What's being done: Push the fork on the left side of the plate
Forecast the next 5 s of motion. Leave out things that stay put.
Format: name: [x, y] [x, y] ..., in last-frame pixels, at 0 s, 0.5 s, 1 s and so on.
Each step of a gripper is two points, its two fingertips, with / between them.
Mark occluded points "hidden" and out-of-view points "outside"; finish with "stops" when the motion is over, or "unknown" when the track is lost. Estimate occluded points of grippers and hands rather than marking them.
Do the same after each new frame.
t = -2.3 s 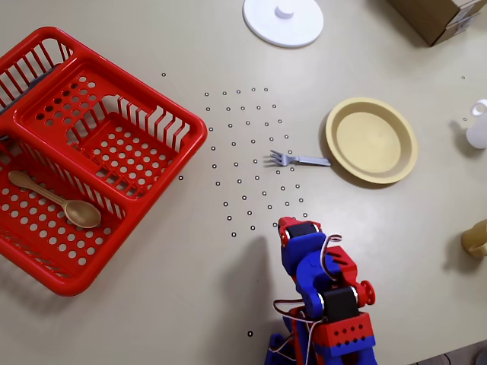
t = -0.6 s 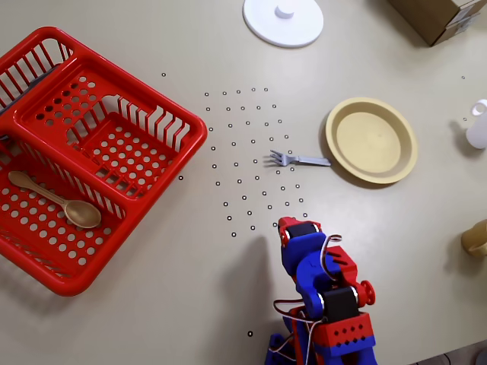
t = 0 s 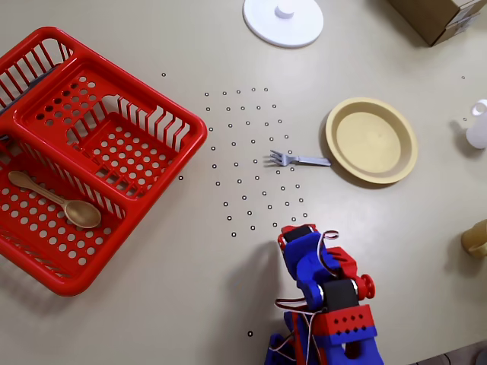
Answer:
small grey fork: [299, 160] [299, 160] [299, 160] [299, 160] [299, 160] [299, 159] [300, 156] [300, 153] [303, 149] [306, 147] [312, 144]
red and blue gripper: [285, 229]/[284, 235] [281, 202]/[282, 208] [283, 188]/[285, 194] [283, 179]/[285, 184] [283, 170]/[285, 175] [283, 162]/[285, 167] [285, 155]/[287, 160] [288, 149]/[291, 153] [294, 143]/[296, 148] [300, 141]/[302, 145] [308, 139]/[310, 143]

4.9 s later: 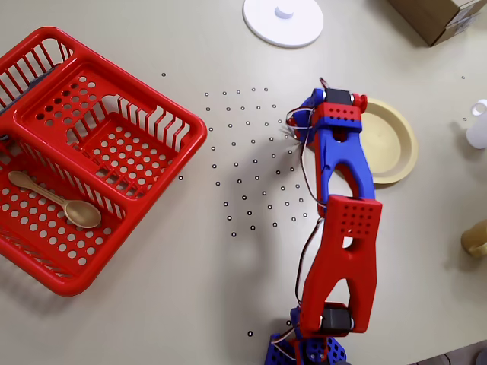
pale yellow plate: [371, 140] [371, 140] [371, 140] [371, 140] [371, 140] [371, 140] [374, 141] [377, 142] [382, 143] stops
red and blue gripper: [307, 139]/[308, 144] [314, 138]/[316, 142] [321, 129]/[322, 133] [327, 119]/[329, 125] [330, 124]/[331, 129] [325, 128]/[326, 133] [325, 131]/[327, 136] [327, 134]/[329, 138] [332, 136]/[333, 141] [326, 141]/[328, 145] [317, 141]/[318, 145]

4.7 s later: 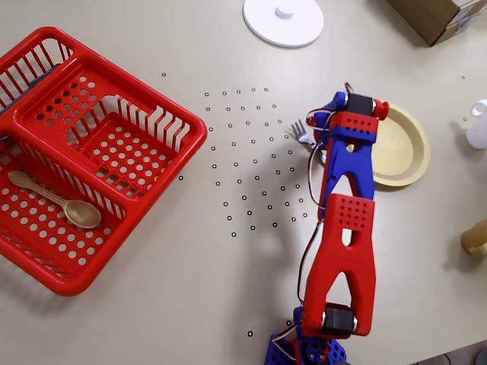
small grey fork: [312, 148] [310, 150] [308, 152] [307, 154] [307, 154] [311, 153] [315, 153] [316, 153] [318, 152] [320, 152] [325, 151]
red and blue gripper: [321, 143]/[323, 148] [314, 139]/[315, 144] [306, 135]/[307, 140] [299, 134]/[301, 139] [298, 143]/[299, 147] [305, 148]/[306, 152] [308, 149]/[310, 154] [310, 149]/[311, 154] [311, 149]/[313, 154] [313, 149]/[315, 154] [320, 149]/[321, 154]

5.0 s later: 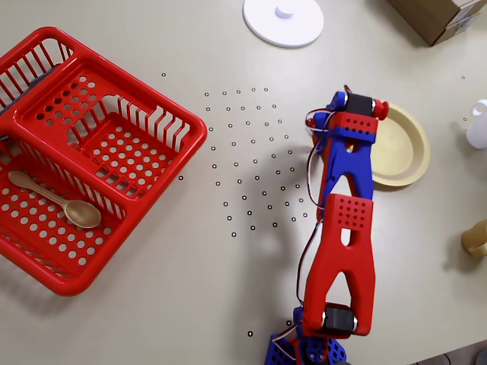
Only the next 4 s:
red and blue gripper: [320, 149]/[321, 154] [334, 128]/[335, 133] [343, 124]/[342, 131] [321, 143]/[318, 149] [301, 156]/[298, 161] [293, 172]/[291, 178] [287, 199]/[285, 205] [284, 214]/[282, 221] [284, 217]/[282, 224]

